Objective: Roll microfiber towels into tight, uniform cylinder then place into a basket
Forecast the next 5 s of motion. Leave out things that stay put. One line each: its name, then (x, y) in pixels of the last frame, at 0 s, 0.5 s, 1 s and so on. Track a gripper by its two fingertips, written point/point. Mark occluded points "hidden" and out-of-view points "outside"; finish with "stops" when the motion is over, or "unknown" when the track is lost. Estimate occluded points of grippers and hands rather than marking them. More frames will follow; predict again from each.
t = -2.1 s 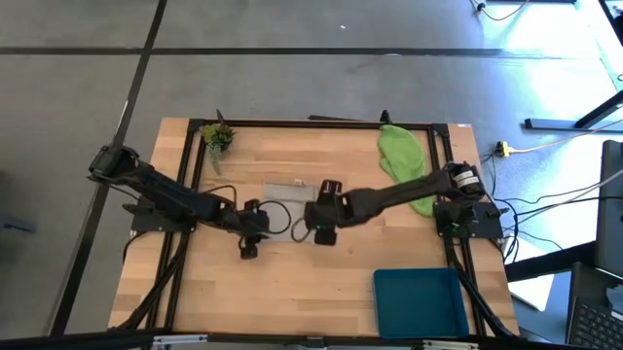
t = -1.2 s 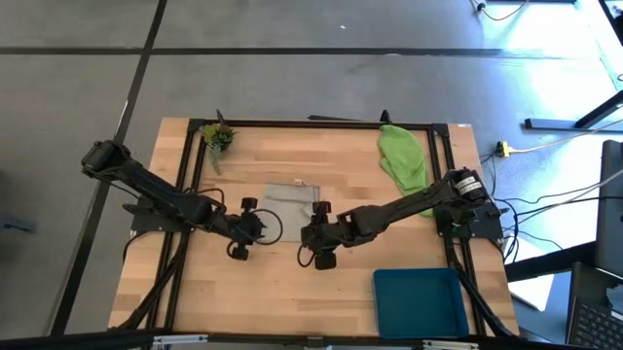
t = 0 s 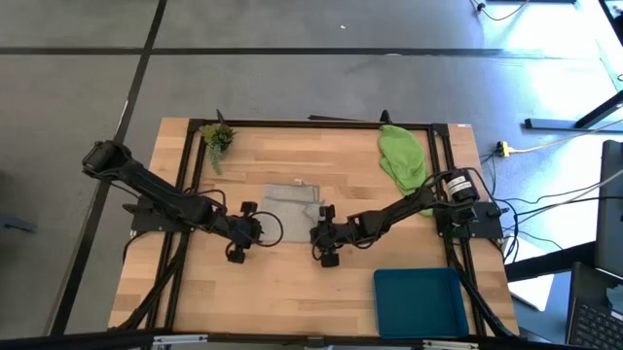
robot's left gripper: (263, 235)/(262, 242) (266, 234)/(265, 241) (266, 231)/(265, 238) (264, 232)/(262, 238) (260, 234)/(260, 236) (264, 240)/(264, 240) (272, 223)/(272, 223) (275, 206)/(275, 206) (275, 200)/(275, 200) (273, 203)/(273, 203) (268, 210)/(268, 210)
robot's right gripper: (312, 239)/(312, 231) (311, 233)/(311, 231) (310, 233)/(310, 232) (310, 233)/(310, 232) (310, 233)/(310, 232) (310, 235)/(310, 234) (310, 235)/(310, 234) (310, 236)/(310, 234) (310, 236)/(310, 235) (308, 239)/(308, 237) (301, 231)/(301, 230)

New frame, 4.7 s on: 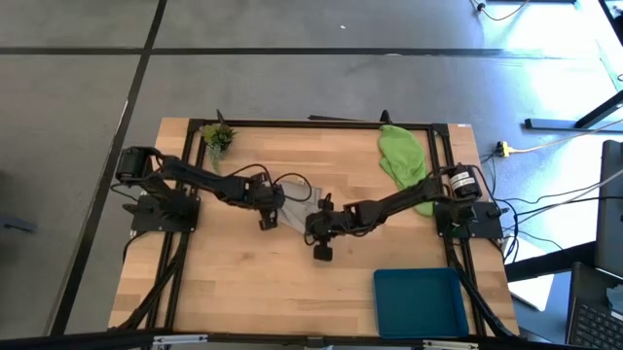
robot's left gripper: (272, 206)/(272, 206) (267, 213)/(267, 213) (266, 214)/(266, 214) (265, 217)/(265, 217) (260, 214)/(260, 214) (259, 212)/(259, 212) (259, 206)/(260, 211) (262, 201)/(263, 207) (266, 213)/(267, 218) stops
robot's right gripper: (307, 236)/(307, 235) (300, 224)/(300, 223) (306, 211)/(307, 210) (308, 209)/(309, 209) (309, 210)/(309, 209) (308, 211)/(309, 210) (308, 211)/(309, 210) (308, 211)/(309, 210) (308, 212)/(309, 210) (307, 213)/(310, 208) (304, 209)/(308, 198)

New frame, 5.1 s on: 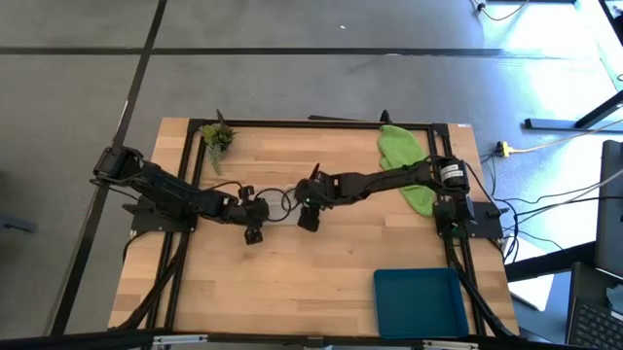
gray microfiber towel: (289, 206) (289, 206) (288, 206) (287, 205) (286, 205) (283, 205) (280, 206) stops
robot's left gripper: (263, 214)/(264, 219) (263, 214)/(264, 219) (263, 214)/(264, 220) (263, 214)/(264, 220) (263, 214)/(264, 220) (263, 214)/(264, 220) (258, 219)/(258, 225) (256, 225)/(255, 231) (254, 223)/(253, 228) (253, 226)/(253, 227) (259, 224)/(259, 224)
robot's right gripper: (301, 211)/(305, 200) (300, 229)/(299, 217) (305, 223)/(305, 212) (304, 216)/(304, 213) (300, 218)/(301, 210) (300, 216)/(300, 214) (300, 223)/(300, 221) (294, 223)/(294, 222) (294, 220)/(294, 220) (297, 217)/(298, 217) (300, 220)/(301, 219)

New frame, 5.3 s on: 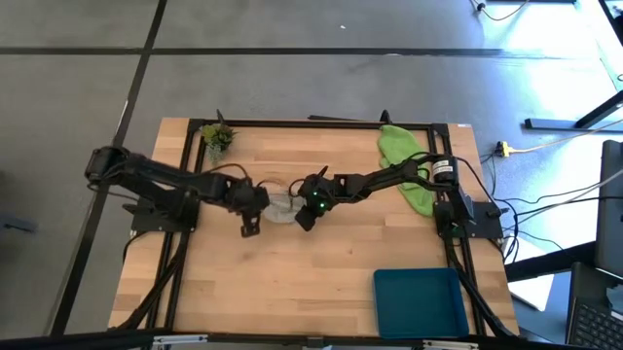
gray microfiber towel: (281, 207) (284, 203) (286, 202) (287, 202) (288, 200) (289, 197) (289, 198) (288, 208) (287, 217) stops
robot's left gripper: (260, 212)/(260, 212) (261, 196)/(261, 196) (263, 194)/(263, 194) (263, 196)/(263, 196) (263, 199)/(263, 199) (263, 201)/(263, 201) (264, 206)/(264, 206) (262, 222)/(262, 222) (261, 224)/(261, 224) (261, 223)/(261, 223) (258, 220)/(258, 220)
robot's right gripper: (300, 220)/(301, 220) (301, 220)/(301, 220) (300, 220)/(301, 219) (299, 219)/(300, 219) (298, 209)/(299, 209) (302, 194)/(303, 194) (305, 198)/(306, 197) (304, 222)/(304, 221) (301, 217)/(302, 216) stops

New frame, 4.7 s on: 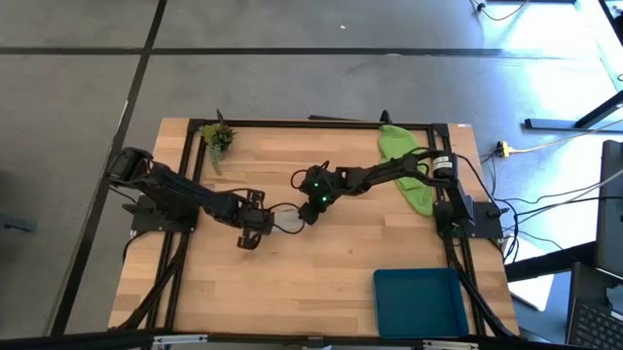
robot's left gripper: (261, 222)/(261, 222) (258, 219)/(258, 220) (252, 211)/(252, 218) (264, 218)/(263, 224) (261, 220)/(261, 226) (262, 221)/(262, 227) (262, 221)/(262, 228) (262, 222)/(262, 228) (262, 220)/(262, 227) stops
robot's right gripper: (301, 218)/(303, 216) (301, 218)/(303, 216) (301, 218)/(303, 216) (301, 218)/(303, 216) (301, 218)/(302, 216) (299, 219)/(300, 217) (299, 215)/(302, 213) (298, 210)/(300, 206) (300, 241)/(298, 234) stops

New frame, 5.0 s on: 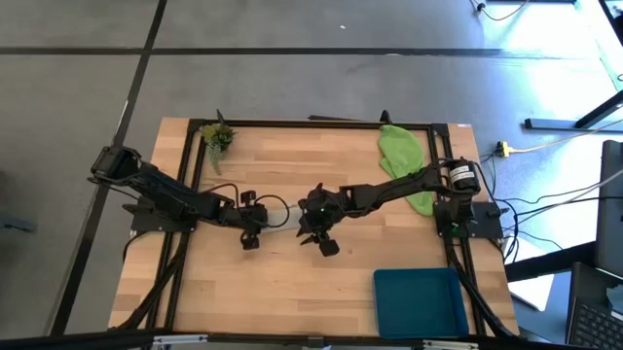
robot's right gripper: (301, 245)/(297, 238) (301, 245)/(297, 238) (301, 245)/(297, 238) (296, 231)/(295, 220) (294, 232)/(292, 208) (291, 225)/(290, 201) (292, 230)/(290, 207) (292, 231)/(292, 208) (293, 229)/(292, 212) (293, 222)/(293, 219) (293, 221)/(293, 218)

